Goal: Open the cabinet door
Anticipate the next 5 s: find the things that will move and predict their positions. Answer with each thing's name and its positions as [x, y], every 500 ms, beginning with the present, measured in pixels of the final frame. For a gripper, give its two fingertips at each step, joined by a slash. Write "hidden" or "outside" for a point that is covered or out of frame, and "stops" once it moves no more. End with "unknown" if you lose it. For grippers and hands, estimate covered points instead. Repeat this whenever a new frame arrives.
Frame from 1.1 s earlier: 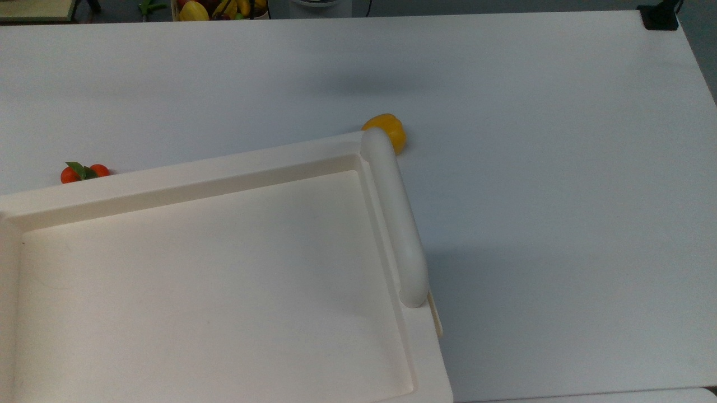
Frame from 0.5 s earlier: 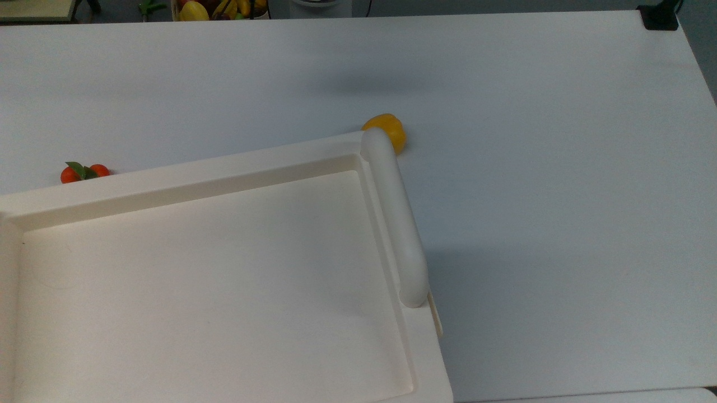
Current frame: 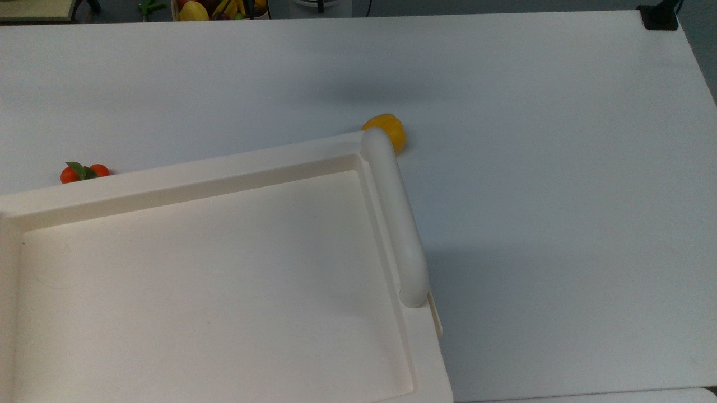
cream cabinet door: hidden hidden hidden hidden hidden hidden hidden hidden [208, 189] [187, 167] [149, 147]
gripper: [255, 10]/[320, 8] [274, 52]/[345, 48] [287, 126]/[342, 122] [290, 162]/[341, 160] [292, 190]/[341, 188] [310, 200]/[330, 199] [310, 199]/[330, 198] [312, 178]/[326, 177] [299, 144]/[310, 144] [262, 95]/[268, 95] [193, 60]/[196, 61]

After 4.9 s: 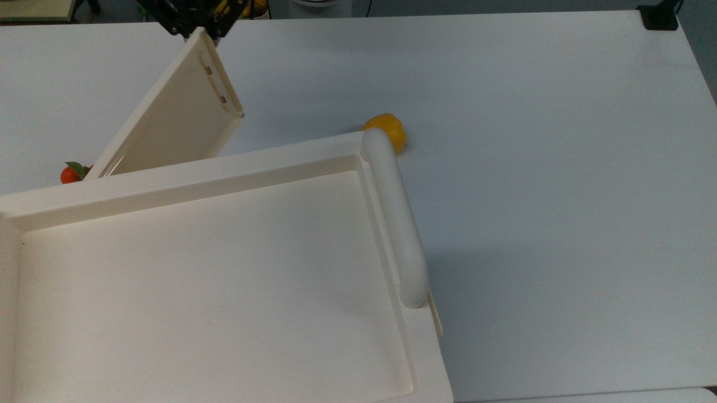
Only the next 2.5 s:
cream cabinet door: [158, 149] [117, 141] [96, 142] [86, 143] stops
gripper: [209, 65]/[212, 65] [134, 55]/[135, 55] [86, 32]/[103, 35] outside outside [270, 2]/outside

